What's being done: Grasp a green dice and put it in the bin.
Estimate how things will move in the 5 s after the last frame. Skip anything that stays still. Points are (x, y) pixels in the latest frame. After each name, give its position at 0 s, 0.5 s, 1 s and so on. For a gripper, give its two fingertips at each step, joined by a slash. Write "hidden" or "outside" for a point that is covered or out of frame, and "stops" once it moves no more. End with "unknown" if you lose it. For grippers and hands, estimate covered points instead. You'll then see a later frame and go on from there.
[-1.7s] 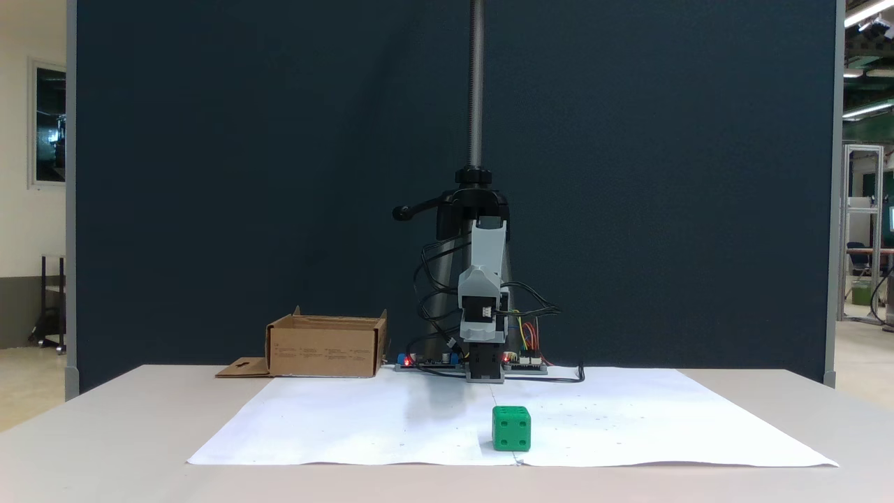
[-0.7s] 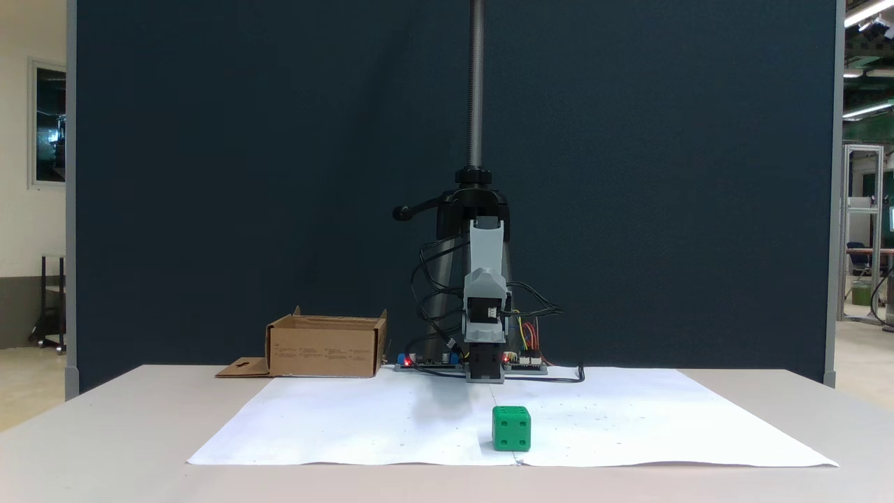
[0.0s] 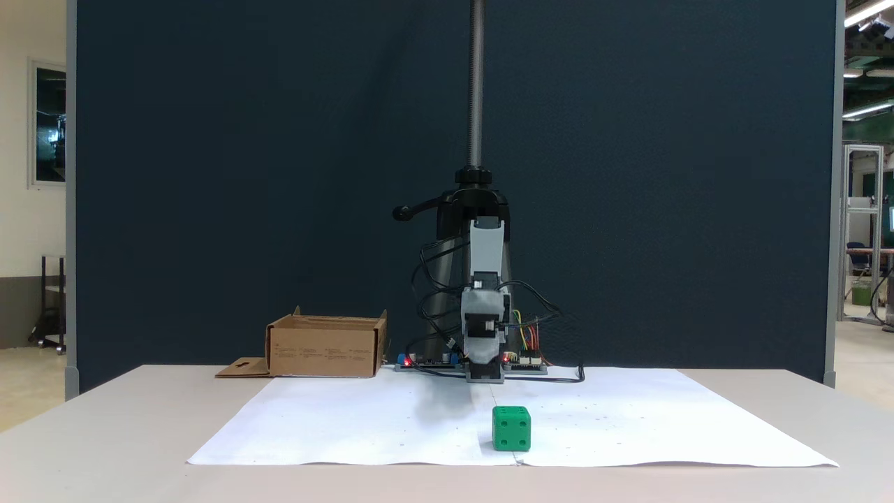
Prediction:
gripper: (483, 282)/(483, 324) (486, 284)/(487, 322) (490, 335)/(489, 350) (506, 373)/(506, 374) (533, 403)/(530, 400) (531, 427)/(528, 419) (518, 445)/(518, 433) (517, 452)/(517, 438) (507, 463)/(509, 448) stops

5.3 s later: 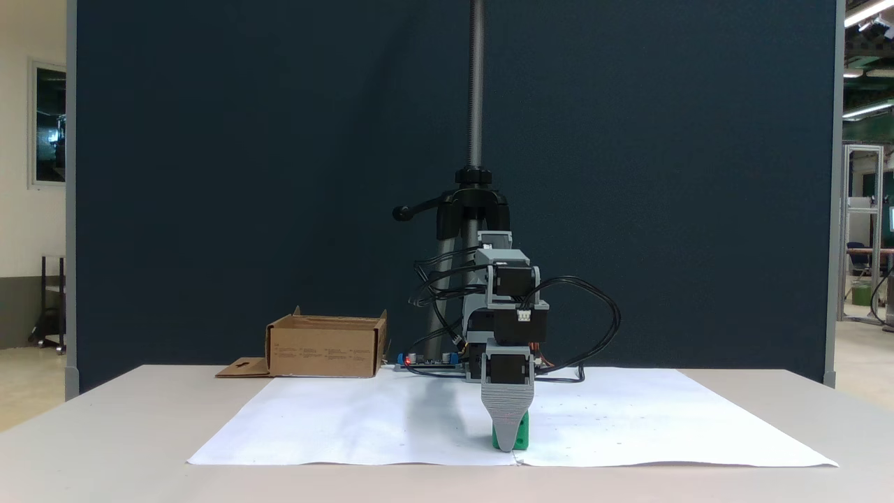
green dice: (510, 428) (441, 337) (402, 315) (371, 310) (340, 306) hidden hidden hidden hidden hidden hidden
gripper: (510, 461)/(511, 453) (432, 363)/(443, 367) (295, 252)/(314, 265) (284, 246)/(300, 257) (304, 290)/(321, 297) (294, 302)/(323, 313) (276, 255)/(303, 275) (294, 203)/(317, 242) (438, 313)/(446, 344) (469, 338)/(471, 373) (478, 307)/(477, 350)

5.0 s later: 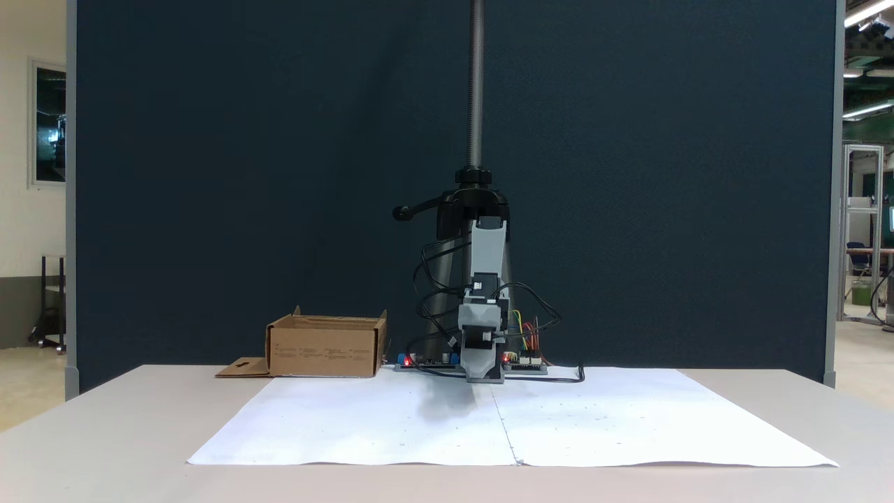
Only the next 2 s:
gripper: (478, 307)/(477, 350) (486, 266)/(485, 312) (488, 249)/(487, 294) stops

